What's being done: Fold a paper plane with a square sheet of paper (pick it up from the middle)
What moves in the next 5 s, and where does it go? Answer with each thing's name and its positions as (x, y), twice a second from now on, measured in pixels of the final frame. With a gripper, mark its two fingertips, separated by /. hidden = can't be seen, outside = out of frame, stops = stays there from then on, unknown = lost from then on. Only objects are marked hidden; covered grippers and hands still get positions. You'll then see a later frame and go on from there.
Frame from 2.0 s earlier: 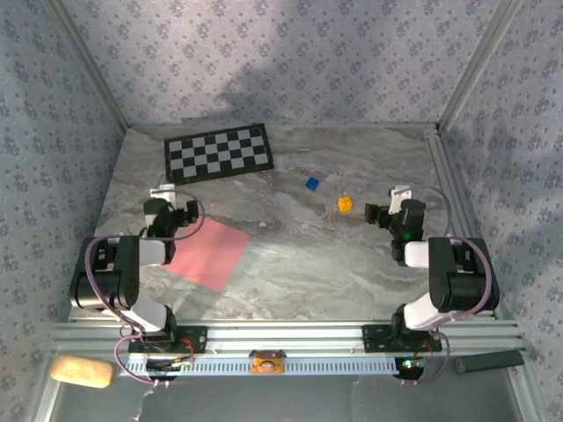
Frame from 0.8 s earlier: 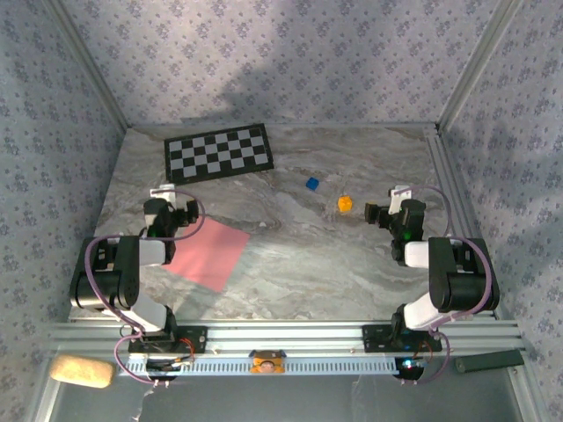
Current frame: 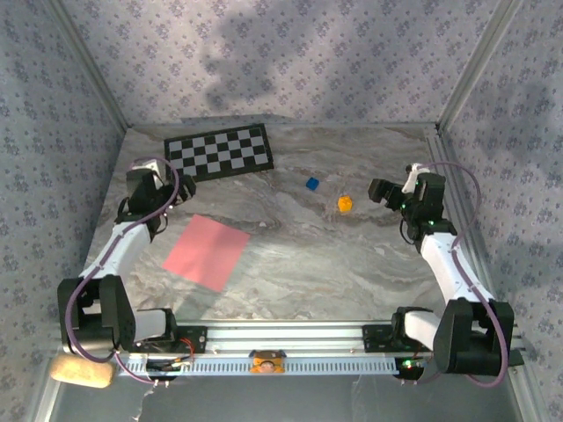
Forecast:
pink square paper sheet: (207, 251) (207, 251) (211, 251) (219, 252) (228, 252) (237, 252) (246, 253) (260, 249) stops
robot's left gripper: (161, 193)/(188, 182) (197, 248)/(219, 235) (200, 266)/(222, 250) (224, 269)/(246, 251) (224, 233)/(251, 224) (219, 250)/(245, 244) (233, 255)/(261, 249) (254, 247)/(281, 235) (242, 235)/(271, 232) (247, 241)/(277, 241) (246, 245)/(276, 246)
robot's right gripper: (375, 184)/(403, 191) (323, 212)/(347, 219) (309, 217)/(334, 223) (314, 216)/(339, 226) (320, 214)/(345, 225) (304, 216)/(328, 224) (307, 220)/(332, 230) (325, 222)/(348, 236) (318, 221)/(342, 232) (312, 222)/(337, 233) (312, 223)/(337, 234)

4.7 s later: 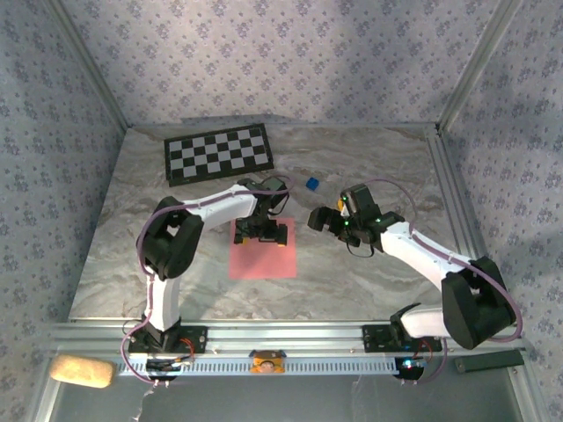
pink square paper sheet: (262, 249) (262, 249) (263, 248) (264, 248) (272, 246) (296, 236) (308, 234) (305, 241) (298, 244) (294, 244) (293, 244)
robot's left gripper: (247, 244)/(277, 245) (246, 246)/(276, 247) (246, 247)/(276, 247) (249, 247)/(275, 246) (260, 245)/(271, 244) (295, 232)/(303, 229) (305, 232)/(312, 228) (298, 243)/(306, 239) (285, 243)/(299, 238) (277, 243)/(291, 240) (277, 242)/(293, 240)
robot's right gripper: (312, 223)/(337, 234) (312, 223)/(337, 234) (313, 224)/(338, 235) (314, 224)/(339, 235) (323, 219)/(349, 231) (344, 215)/(366, 232) (339, 211)/(357, 226) (323, 220)/(343, 234) (317, 221)/(340, 232) (316, 221)/(338, 231) (315, 226)/(333, 234)

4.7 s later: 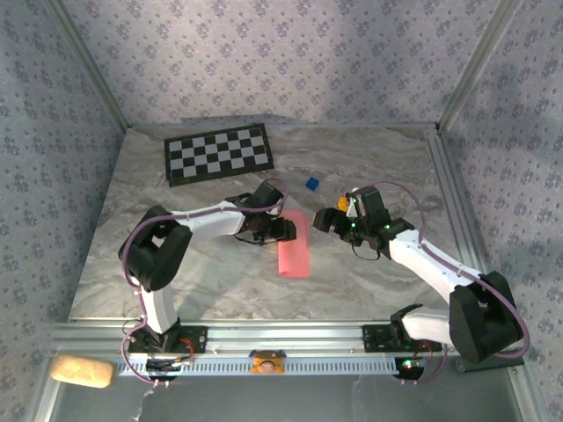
robot's right gripper: (316, 222)/(337, 231) (315, 227)/(330, 234) (313, 235)/(317, 237) (304, 245)/(304, 245) (302, 247)/(302, 247) (302, 247)/(302, 247) (302, 247)/(303, 247) (307, 236)/(310, 239) (332, 222)/(337, 227) (330, 226)/(336, 230) (329, 227)/(335, 232)

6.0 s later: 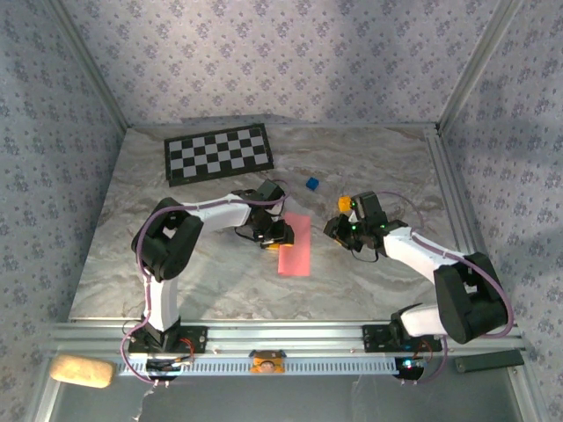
robot's left gripper: (278, 247)/(290, 245) (278, 247)/(290, 246) (278, 247)/(289, 245) (278, 247)/(289, 246) (278, 248)/(290, 246) (279, 248)/(290, 246) (278, 248)/(290, 246) (278, 248)/(290, 246) (278, 248)/(290, 246) (278, 248)/(290, 246) (268, 237)/(279, 233)
robot's right gripper: (326, 232)/(333, 237) (323, 233)/(330, 238) (318, 235)/(321, 237) (320, 235)/(322, 237) (319, 236)/(321, 237) (318, 238)/(319, 239) (316, 236)/(316, 236) (313, 235)/(314, 235) (301, 237)/(301, 238) stops

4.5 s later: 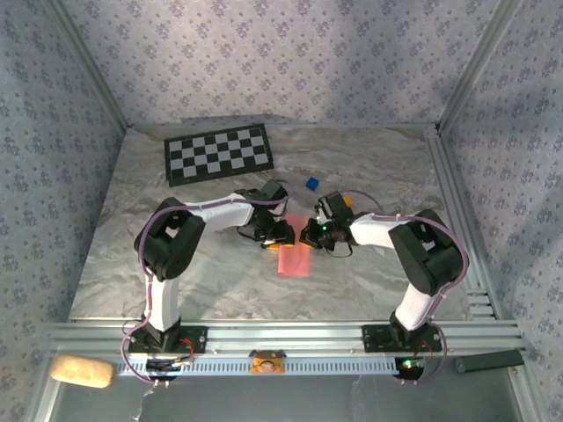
robot's left gripper: (278, 248)/(290, 246) (268, 237)/(280, 234) (290, 229)/(290, 229) (288, 243)/(288, 243) (285, 246)/(285, 246) (290, 248)/(290, 248) (286, 254)/(286, 254) (289, 253)/(289, 253) (284, 264)/(284, 264) (286, 262)/(286, 262) (284, 270)/(284, 270)

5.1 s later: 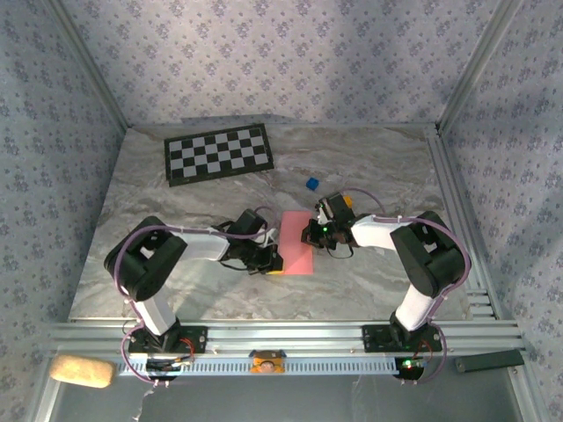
robot's left gripper: (283, 271)/(283, 271) (279, 275)/(279, 275) (287, 235)/(287, 235) (283, 242)/(283, 242) (285, 234)/(285, 234) (282, 233)/(282, 233) (286, 222)/(286, 222) (286, 224)/(286, 224) (285, 217)/(285, 217) (286, 214)/(286, 214) (286, 210)/(286, 210)

